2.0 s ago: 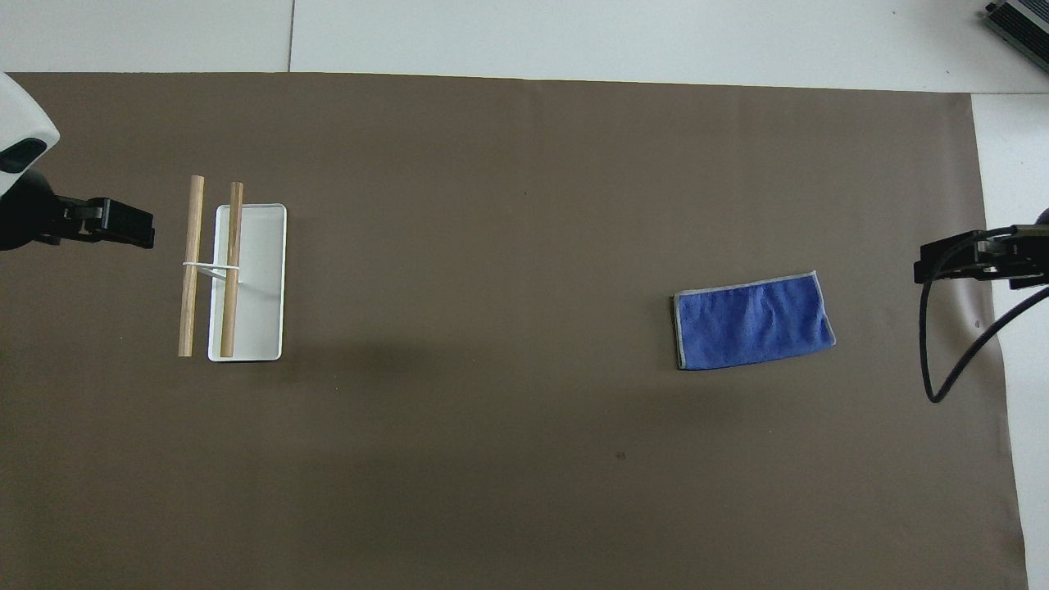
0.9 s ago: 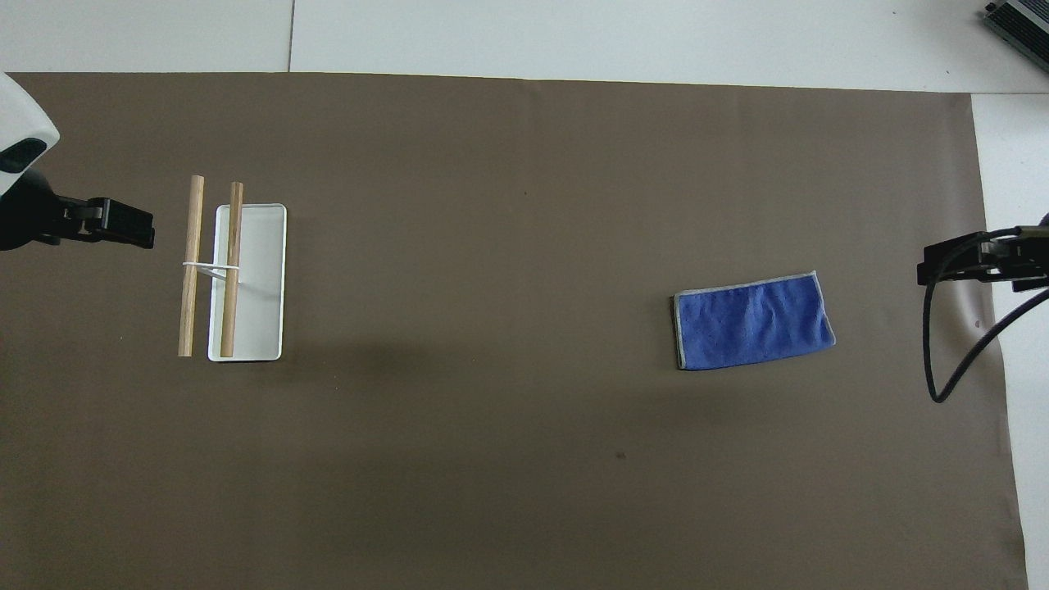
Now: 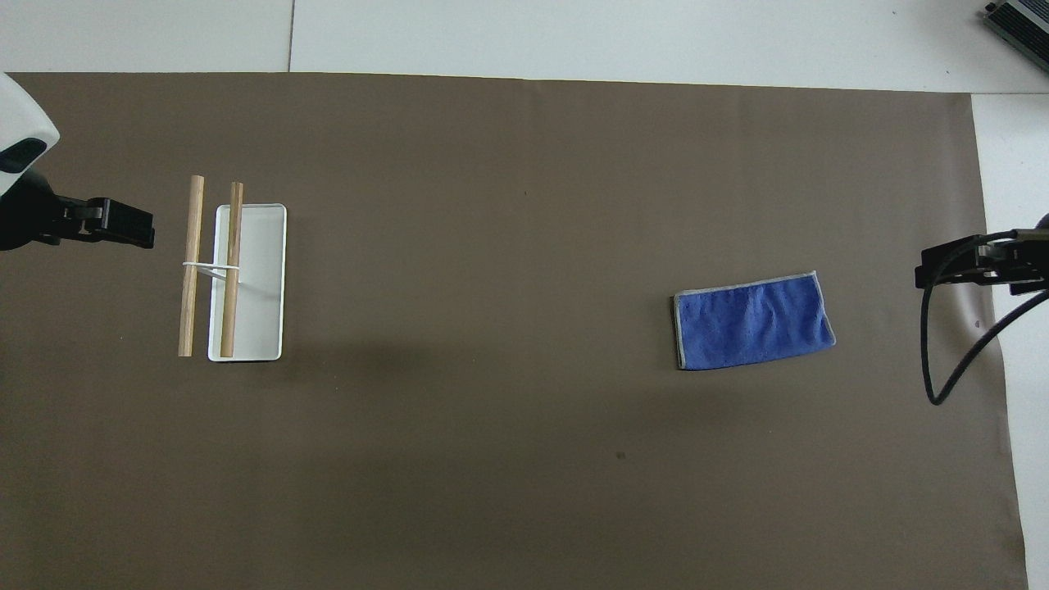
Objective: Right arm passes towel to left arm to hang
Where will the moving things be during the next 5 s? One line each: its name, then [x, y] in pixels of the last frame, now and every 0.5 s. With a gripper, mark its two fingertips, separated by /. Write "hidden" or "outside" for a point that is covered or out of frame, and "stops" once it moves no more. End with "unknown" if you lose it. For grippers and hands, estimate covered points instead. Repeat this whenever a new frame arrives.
blue towel: [752, 323] [752, 323] [752, 323] [752, 323] [752, 323] [751, 319] [739, 303] [714, 264] [665, 217] [592, 182] [529, 182]
robot's left gripper: [145, 237]/[56, 235] [145, 237]/[56, 235] [145, 237]/[56, 235] [145, 237]/[56, 235] [145, 237]/[56, 235] [145, 237]/[56, 235] [145, 237]/[56, 235] [145, 237]/[56, 235] [144, 237]/[55, 235] [143, 237]/[53, 234] [235, 226]/[156, 249]
robot's right gripper: [1012, 284]/[923, 278] [986, 277]/[901, 271] [870, 283]/[802, 282] [804, 297]/[746, 302] [792, 310]/[736, 316] [774, 310]/[746, 313] [749, 296]/[747, 296] [730, 254]/[727, 254] [689, 208]/[687, 207] [617, 175]/[615, 173] [552, 172]/[552, 170]

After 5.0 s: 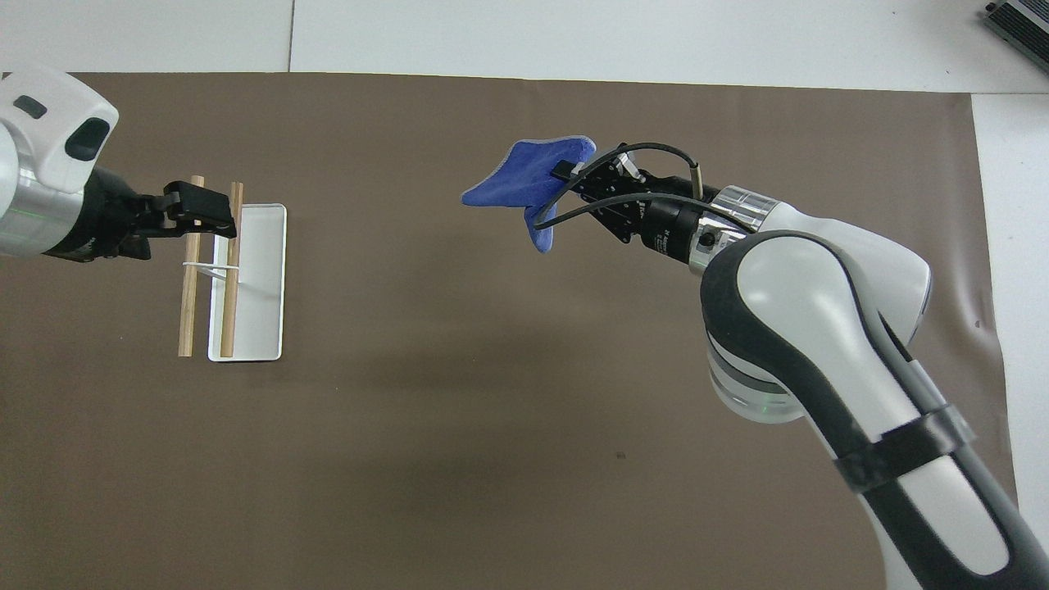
blue towel: [531, 182] [490, 185] [468, 200] [452, 200] [452, 198] [454, 195] [397, 200] [318, 195] [250, 206] [212, 211] [215, 225]
robot's left gripper: [224, 228]/[144, 247] [334, 169]/[292, 238] [368, 143]/[369, 224] [395, 155]/[401, 231] [408, 166]/[412, 221] [409, 175]/[409, 177] [391, 159]/[391, 161] [261, 152]/[262, 154] [188, 161]/[189, 163] [122, 171]/[123, 173] [129, 221]/[130, 222]
robot's right gripper: [556, 173]/[556, 170] [513, 175]/[512, 173] [487, 188]/[486, 186] [477, 189]/[476, 186] [475, 186]/[475, 183] [476, 187]/[475, 184] [515, 202]/[500, 163] [613, 189]/[571, 160] [711, 188]/[655, 186] [785, 211]/[722, 210] [892, 239]/[816, 230]

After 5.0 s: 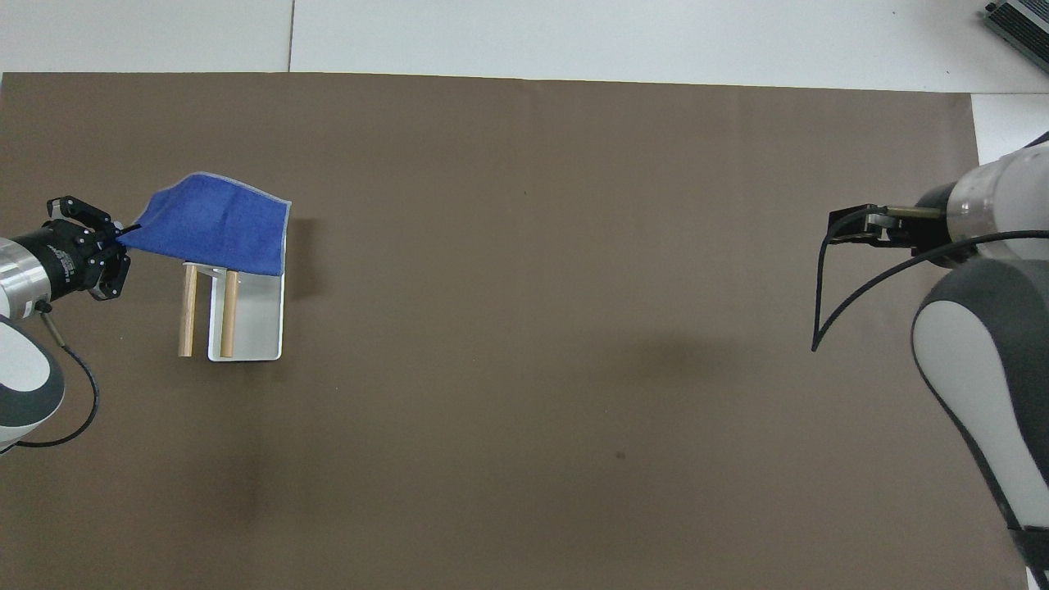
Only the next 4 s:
robot's left gripper: [130, 226]/[131, 227] [142, 255]/[143, 257] [136, 249]/[153, 287] [86, 181]/[114, 248] outside/[2, 232] [95, 180]/[39, 251] [104, 239]/[11, 265] [103, 268]/[2, 274] [112, 270]/[11, 274]
robot's right gripper: [907, 244]/[829, 233] [1009, 281]/[920, 263] [1016, 288]/[927, 271] [1026, 298]/[935, 282] [1015, 298]/[924, 283] stops

